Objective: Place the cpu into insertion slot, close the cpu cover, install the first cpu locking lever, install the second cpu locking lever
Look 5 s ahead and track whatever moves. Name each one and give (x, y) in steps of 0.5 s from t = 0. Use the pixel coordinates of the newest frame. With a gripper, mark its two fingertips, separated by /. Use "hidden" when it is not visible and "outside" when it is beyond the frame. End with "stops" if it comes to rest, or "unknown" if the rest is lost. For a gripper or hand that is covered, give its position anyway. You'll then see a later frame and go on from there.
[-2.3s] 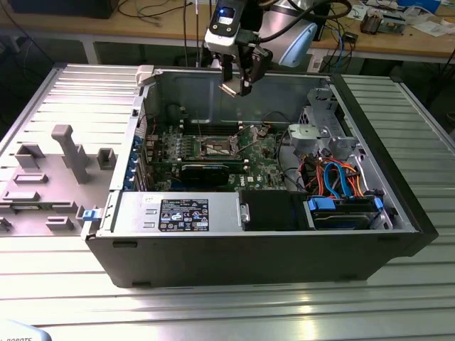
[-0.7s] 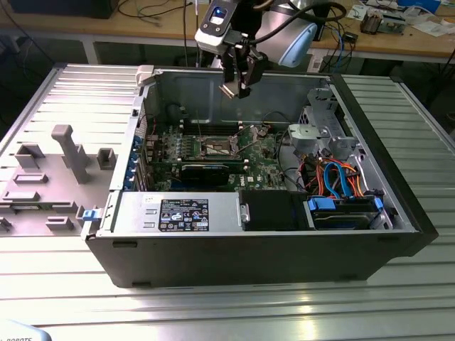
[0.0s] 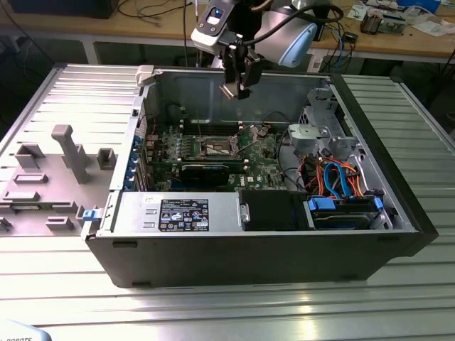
gripper: (241, 97)/(230, 85) (239, 97)/(229, 85) (238, 98)/(228, 85) (234, 98)/(224, 85) (233, 98)/(224, 85) (233, 98)/(224, 85) (233, 98)/(224, 85) (232, 99)/(224, 86) stops

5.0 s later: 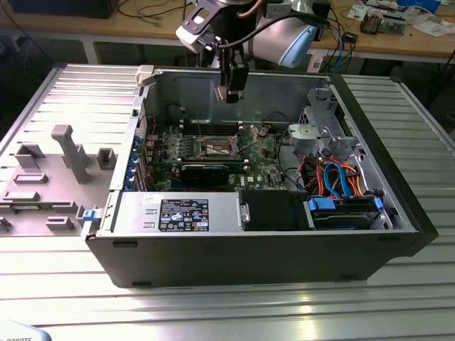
silver CPU chip: (229, 93) (229, 94) (229, 94) (229, 94) (229, 94) (229, 97) (228, 99) (228, 102) (229, 107) stops
gripper: (231, 101)/(226, 88) (230, 102)/(226, 88) (230, 102)/(226, 88) (230, 102)/(226, 89) (230, 102)/(226, 89) (230, 102)/(226, 89) (229, 105)/(227, 91) (229, 110)/(227, 96) (230, 114)/(227, 100) stops

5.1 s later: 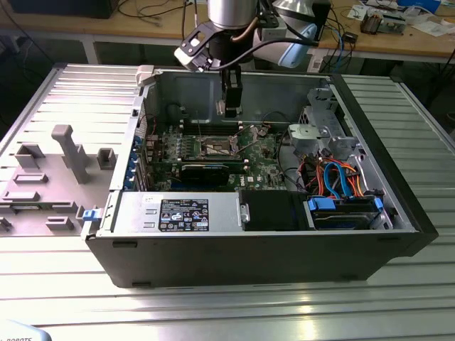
silver CPU chip: (229, 108) (227, 113) (226, 116) (225, 118) (225, 119) (225, 120) (225, 121) (225, 122) (225, 124) (224, 127) (223, 131)
gripper: (230, 116)/(228, 102) (228, 120)/(226, 106) (226, 125)/(224, 111) (226, 126)/(224, 112) (226, 126)/(224, 112) (226, 128)/(224, 114) (226, 129)/(224, 116) (226, 130)/(224, 116) (225, 131)/(224, 117) (225, 134)/(224, 121) (224, 138)/(223, 124)

